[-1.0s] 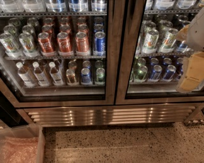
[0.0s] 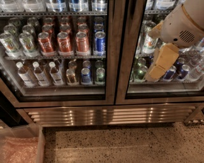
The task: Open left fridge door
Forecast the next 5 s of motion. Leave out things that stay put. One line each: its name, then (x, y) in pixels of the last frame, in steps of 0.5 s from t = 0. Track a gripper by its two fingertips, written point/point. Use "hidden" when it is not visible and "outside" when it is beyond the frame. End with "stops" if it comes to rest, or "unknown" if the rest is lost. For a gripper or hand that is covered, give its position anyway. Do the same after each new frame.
robot gripper: (147, 79)/(149, 34) (147, 79)/(149, 34) (136, 68)/(139, 22) (126, 56)/(130, 10) (123, 52)/(127, 7) (121, 47)/(125, 3) (117, 45)/(124, 2) (117, 46)/(124, 3) stops

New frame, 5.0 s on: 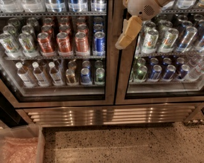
robot gripper: (118, 47)/(123, 4) (118, 48)/(123, 5) (120, 49)/(124, 6) (119, 46)/(123, 7) (115, 38)/(122, 7) (112, 31)/(121, 8) (113, 27)/(120, 10) (113, 26)/(119, 11) (114, 25)/(114, 17) stops

